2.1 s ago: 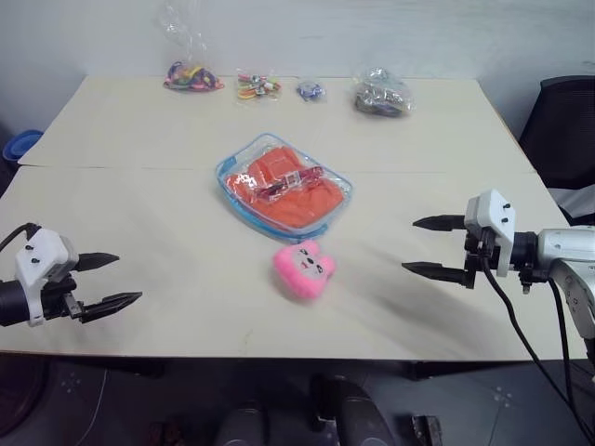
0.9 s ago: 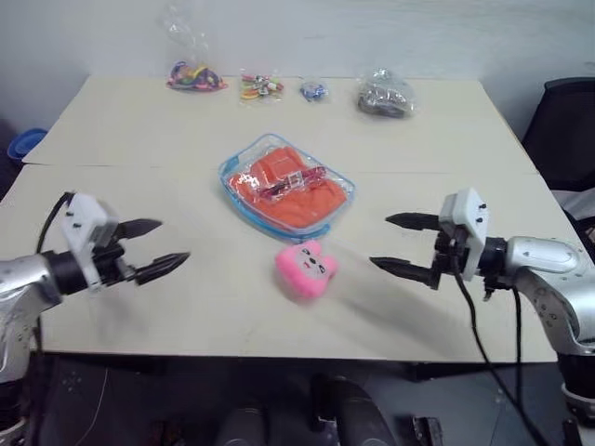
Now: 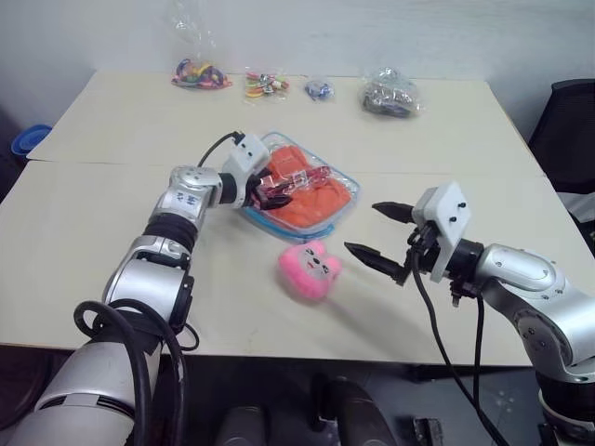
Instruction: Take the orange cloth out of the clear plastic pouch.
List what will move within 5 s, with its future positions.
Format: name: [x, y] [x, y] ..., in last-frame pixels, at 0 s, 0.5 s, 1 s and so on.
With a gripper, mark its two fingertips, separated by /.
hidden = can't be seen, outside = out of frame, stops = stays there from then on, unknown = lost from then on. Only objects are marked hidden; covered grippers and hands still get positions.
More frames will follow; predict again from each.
red cord in clear packet: [297, 181] [286, 177] [199, 169] [53, 245] [58, 261] [61, 260] hidden [52, 264] hidden [51, 270] [53, 269]
clear plastic pouch with blue trim: [291, 187] [288, 187] [281, 188] [291, 188] [290, 187] [292, 186] [288, 185] [285, 189] [269, 216] [255, 252] [252, 230]
orange cloth: [293, 187] [290, 187] [283, 189] [292, 189] [291, 188] [293, 187] [290, 186] [288, 190] [271, 217] [260, 251] [258, 227]
pink plush keychain: [309, 269] [307, 269] [301, 270] [309, 270] [309, 270] [310, 270] [309, 270] [309, 272] [314, 292] [336, 328] [331, 324]
left gripper: [272, 172]/[293, 199] [272, 187]/[276, 196] [192, 184]/[191, 190] [50, 262]/[55, 267] [70, 232]/[88, 249] [153, 177]/[170, 205] [238, 179]/[239, 196] [239, 194]/[240, 198] [217, 220]/[217, 225] [213, 263]/[214, 267] [209, 230]/[214, 241]
right gripper: [371, 205]/[344, 243] [373, 203]/[346, 241] [354, 212]/[335, 256] [332, 224]/[322, 273] [335, 228]/[325, 275] [349, 230]/[334, 276] [363, 230]/[342, 275] [369, 234]/[347, 279] [360, 248]/[345, 297] [350, 260]/[344, 310] [351, 261]/[345, 310]

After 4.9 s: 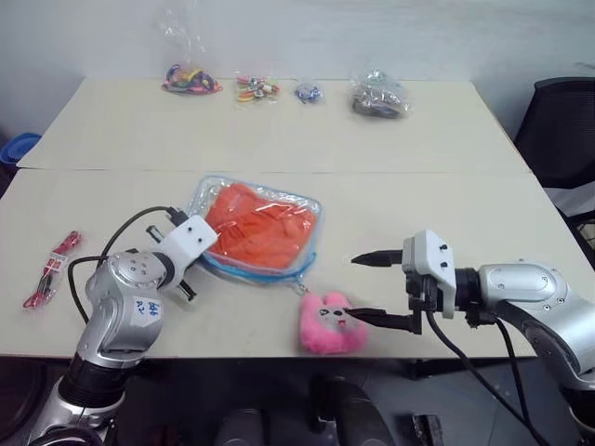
pink plush keychain: [332, 324] [329, 321] [326, 322] [310, 320] [274, 309] [280, 307] [287, 305] [286, 307] [281, 312] [268, 318] [265, 315]
left gripper: [212, 230]/[215, 233] [197, 234]/[213, 274] [174, 277]/[176, 315] [186, 280]/[184, 320] [206, 272]/[204, 312] [240, 274]/[233, 314] [274, 275]/[263, 315] [290, 282]/[275, 314] [277, 299]/[266, 317] [258, 307]/[253, 317] [258, 304]/[252, 315]
right gripper: [351, 261]/[345, 310] [353, 261]/[345, 309] [363, 288]/[363, 340] [330, 308]/[328, 329] [300, 300]/[294, 318] [318, 297]/[315, 323] [336, 295]/[336, 328] [350, 286]/[351, 321] [347, 273]/[346, 309] [305, 239]/[306, 271] [284, 250]/[287, 282]

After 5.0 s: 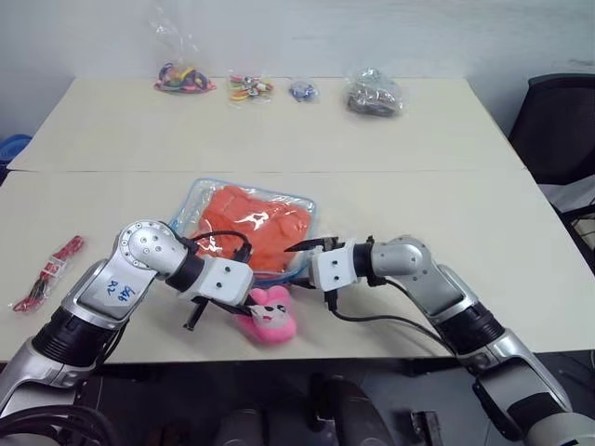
clear plastic pouch with blue trim: [244, 233] [244, 234] [266, 236] [281, 241] [284, 242] [285, 242] [282, 242] [284, 241] [288, 239] [305, 222] [312, 218]
orange cloth: [250, 230] [251, 231] [271, 235] [285, 240] [288, 241] [290, 241] [286, 241] [288, 240] [293, 238] [308, 221] [314, 217]
pink plush keychain: [265, 315] [264, 315] [203, 302] [166, 269] [166, 268] [172, 256] [171, 254] [172, 253] [174, 250] [193, 245] [201, 244]
left gripper: [258, 304]/[252, 315] [255, 304]/[250, 315] [191, 293]/[188, 303] [149, 259]/[152, 271] [151, 256]/[157, 283] [146, 205]/[161, 238] [228, 240]/[220, 280] [252, 251]/[244, 279] [265, 249]/[264, 258] [295, 226]/[295, 230] [307, 219]/[307, 223]
right gripper: [284, 250]/[287, 282] [293, 269]/[297, 274] [317, 270]/[322, 275] [336, 280]/[341, 284] [348, 256]/[352, 294] [358, 240]/[353, 290] [358, 253]/[350, 305] [358, 256]/[349, 308] [360, 256]/[349, 308] [347, 249]/[337, 277] [330, 238]/[321, 259]

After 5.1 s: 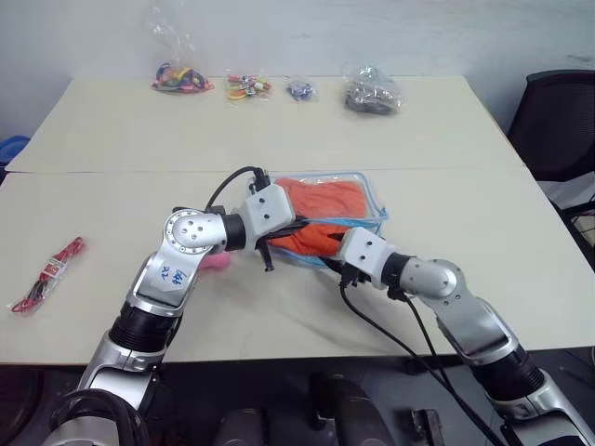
clear plastic pouch with blue trim: [312, 218] [312, 217] [312, 217] [312, 217] [311, 216] [311, 215] [312, 213] [311, 210] [304, 211] [298, 212] [293, 213]
orange cloth: [315, 217] [314, 217] [314, 217] [314, 216] [313, 214] [312, 213] [315, 212] [316, 215] [312, 229] [308, 242] [360, 240]
left gripper: [309, 219]/[309, 223] [311, 218]/[311, 222] [312, 218]/[312, 222] [312, 217]/[312, 221] [311, 215]/[311, 219] [311, 215]/[311, 218] [311, 215]/[311, 218] [308, 214]/[308, 218] [300, 212]/[300, 216] [292, 211]/[292, 214] [285, 217]/[285, 221]
right gripper: [326, 235]/[318, 256] [329, 231]/[321, 257] [327, 230]/[321, 258] [325, 225]/[320, 254] [313, 229]/[310, 254] [309, 223]/[305, 249] [313, 224]/[310, 250] [320, 222]/[316, 247] [324, 231]/[322, 248] [328, 241]/[328, 249] [386, 225]/[389, 234]

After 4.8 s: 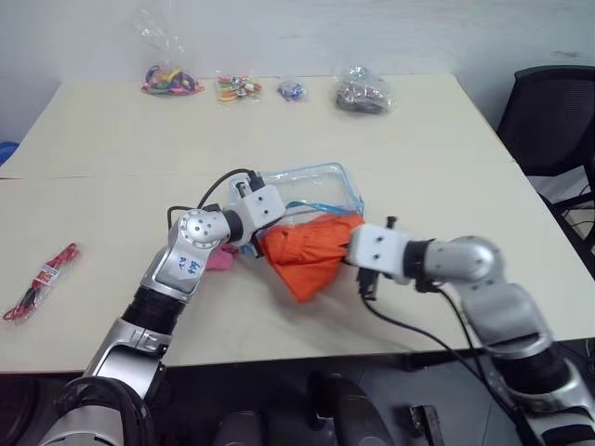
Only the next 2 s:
clear plastic pouch with blue trim: [293, 210] [293, 217] [297, 224] [297, 227] [299, 230]
orange cloth: [310, 253] [435, 222] [473, 252] [476, 252] [480, 254]
left gripper: [286, 209]/[286, 213] [284, 230]/[284, 233] [297, 245]/[297, 250] [272, 226]/[271, 258] [237, 218]/[235, 267]
right gripper: [344, 245]/[344, 250] [448, 194]/[456, 210] [496, 269]/[485, 291] [536, 269]/[513, 300] [593, 276]/[563, 313]

